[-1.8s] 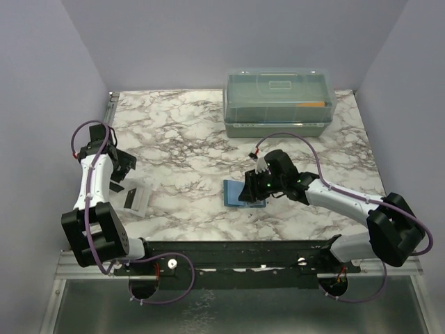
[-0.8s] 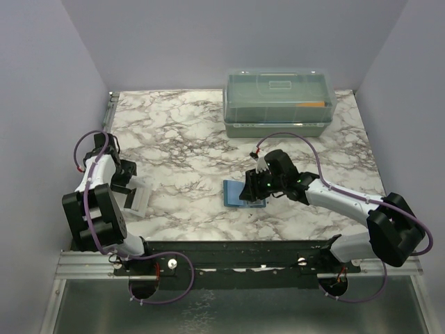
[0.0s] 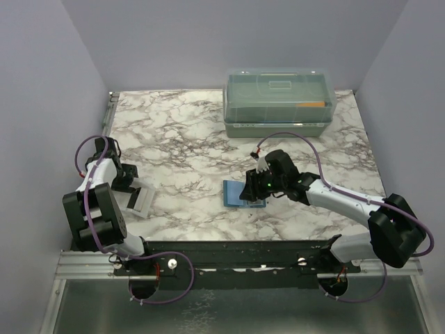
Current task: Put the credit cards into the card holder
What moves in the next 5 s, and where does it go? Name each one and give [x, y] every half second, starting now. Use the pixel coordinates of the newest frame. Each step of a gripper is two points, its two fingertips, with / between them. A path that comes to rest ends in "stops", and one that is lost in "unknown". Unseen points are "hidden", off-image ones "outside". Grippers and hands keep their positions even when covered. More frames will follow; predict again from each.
white plastic tray: [132, 196] [133, 188] [133, 177] [133, 167] stops
black credit card: [133, 198] [135, 190] [137, 177] [136, 167] [132, 167] [122, 167] [121, 167] [121, 167] hidden hidden hidden
robot's left gripper: [134, 188]/[136, 177] [136, 181]/[137, 172] [136, 168]/[136, 160] [136, 160]/[136, 148] [128, 156]/[135, 135] [122, 159]/[139, 144] [120, 160]/[142, 150] [117, 155]/[139, 144] [118, 161]/[141, 154] [116, 162]/[134, 162] [118, 169]/[140, 167]
robot's right gripper: [240, 196]/[247, 194] [240, 197]/[247, 194] [240, 197]/[247, 194] [241, 197]/[247, 195] [240, 199]/[247, 197] [240, 199]/[247, 197] [240, 199]/[247, 197] [251, 176]/[260, 174] [265, 153]/[279, 152] [275, 151]/[291, 150] [274, 146]/[290, 145]

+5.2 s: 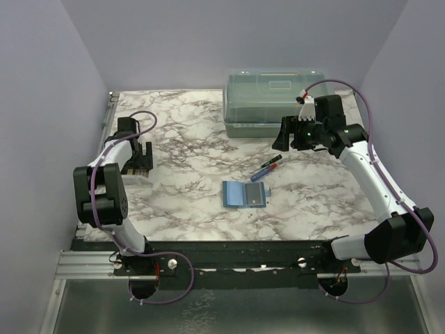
black credit card: hidden hidden hidden hidden hidden [129, 167] [123, 155] [175, 150] [228, 177] [239, 193] [238, 196]
robot's left gripper: [124, 171]/[147, 169] [128, 170]/[140, 168] [129, 169]/[132, 169] [116, 170]/[136, 167] [125, 170]/[131, 169] [125, 166]/[125, 166] [119, 167]/[119, 167] [156, 136]/[156, 136] [231, 183]/[231, 183] [236, 192]/[236, 192] [235, 194]/[235, 194]
robot's right gripper: [274, 146]/[291, 145] [274, 146]/[291, 145] [274, 146]/[290, 145] [274, 147]/[290, 146] [273, 148]/[290, 146] [272, 148]/[289, 147] [268, 151]/[284, 149] [259, 174]/[271, 173] [256, 198]/[260, 200] [257, 192]/[259, 193] [257, 191]/[259, 191]

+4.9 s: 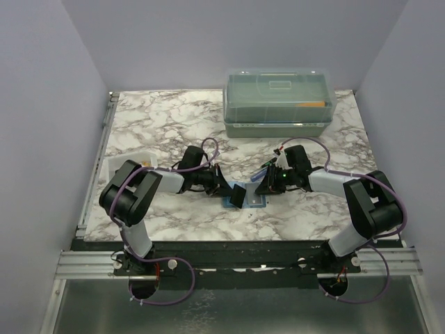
black credit card: [238, 196] [238, 196] [242, 194] [243, 193] [243, 193] [246, 193] [247, 194] [251, 194] [255, 194] [256, 196] [258, 197]
robot's left gripper: [235, 193]/[235, 193] [236, 194]/[236, 194] [237, 191]/[237, 191] [240, 191]/[240, 191] [239, 190]/[239, 190] [243, 191]/[243, 191] [244, 193]/[245, 192] [250, 190]/[255, 188] [251, 191]/[261, 191] [251, 194]/[262, 194] [248, 196]/[259, 195]
robot's right gripper: [257, 191]/[259, 191] [257, 191]/[258, 191] [259, 191]/[264, 193] [261, 192]/[263, 193] [261, 192]/[263, 193] [261, 193]/[261, 194] [260, 196]/[261, 196] [261, 197]/[262, 197] [262, 196]/[264, 197] [264, 196]/[268, 197] [262, 193]/[267, 194]

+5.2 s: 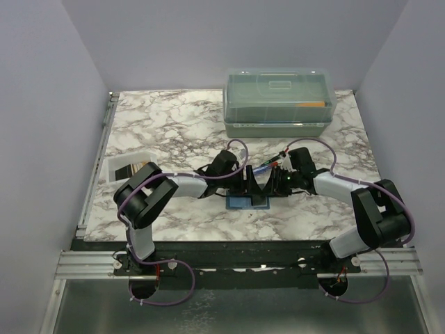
robot's left gripper: [251, 195]/[262, 193] [249, 196]/[262, 194] [215, 160]/[234, 153] [127, 149]/[150, 139] [119, 170]/[140, 163] [122, 179]/[143, 172] [122, 179]/[141, 172] [133, 170]/[140, 167] [135, 171]/[145, 166] [131, 171]/[146, 163] [128, 174]/[146, 164]
robot's right gripper: [262, 193]/[266, 194] [263, 190]/[270, 192] [264, 175]/[279, 176] [267, 160]/[284, 158] [264, 163]/[282, 161] stops

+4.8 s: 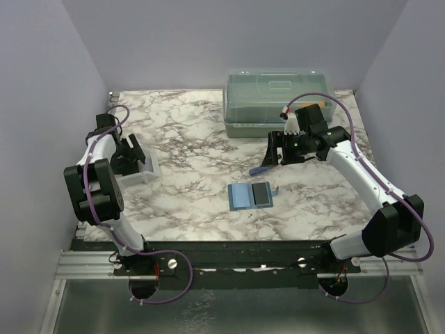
white plastic tray: [137, 168] [138, 167] [141, 165] [142, 165] [142, 165] [142, 164] [144, 164] [146, 164] [146, 164] [151, 165] [162, 167]
dark grey credit card: [130, 169] [132, 168] [138, 165] [137, 164] [137, 164] [139, 163] [136, 158] [132, 152] [130, 150] [141, 156] [154, 162]
robot's left gripper: [126, 172]/[144, 162] [134, 170]/[145, 163] [141, 166]/[147, 162] [142, 158]/[143, 158] [131, 164]/[146, 155] [139, 164]/[147, 160] [141, 159]/[143, 158] [139, 158]/[139, 158] [138, 154]/[138, 154] [148, 158]/[148, 158] [156, 162]/[156, 162]
robot's right gripper: [264, 164]/[281, 163] [264, 164]/[281, 163] [264, 164]/[281, 163] [264, 164]/[281, 163] [264, 164]/[281, 163] [264, 164]/[281, 163] [264, 164]/[281, 163] [264, 164]/[281, 163] [264, 164]/[280, 163] [256, 161]/[271, 161] [227, 148]/[238, 150]

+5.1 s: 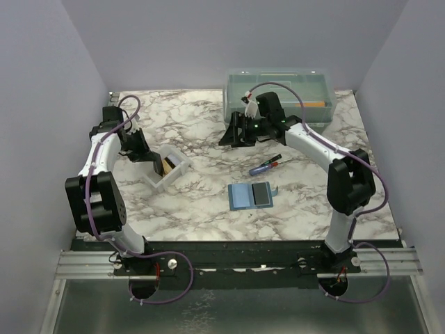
dark grey credit card: [157, 163] [156, 154] [159, 151] [159, 149] [159, 149] [159, 149] [158, 148] [160, 151] [161, 156] [161, 161] [162, 162]
robot's left gripper: [155, 158]/[155, 158] [154, 151]/[154, 151] [154, 146]/[154, 146] [153, 144]/[153, 144] [153, 143]/[153, 143] [153, 143]/[153, 143] [153, 143]/[153, 143] [152, 145]/[152, 145] [153, 154]/[153, 154] [154, 157]/[154, 157] [155, 168]/[159, 155]
robot's right gripper: [221, 143]/[232, 146] [193, 133]/[202, 134] [185, 161]/[191, 146] [171, 162]/[174, 142] [164, 159]/[167, 144] [161, 160]/[164, 148] [161, 154]/[161, 152] [163, 154]/[163, 154] [164, 163]/[165, 162] [165, 166]/[165, 166] [166, 168]/[166, 168]

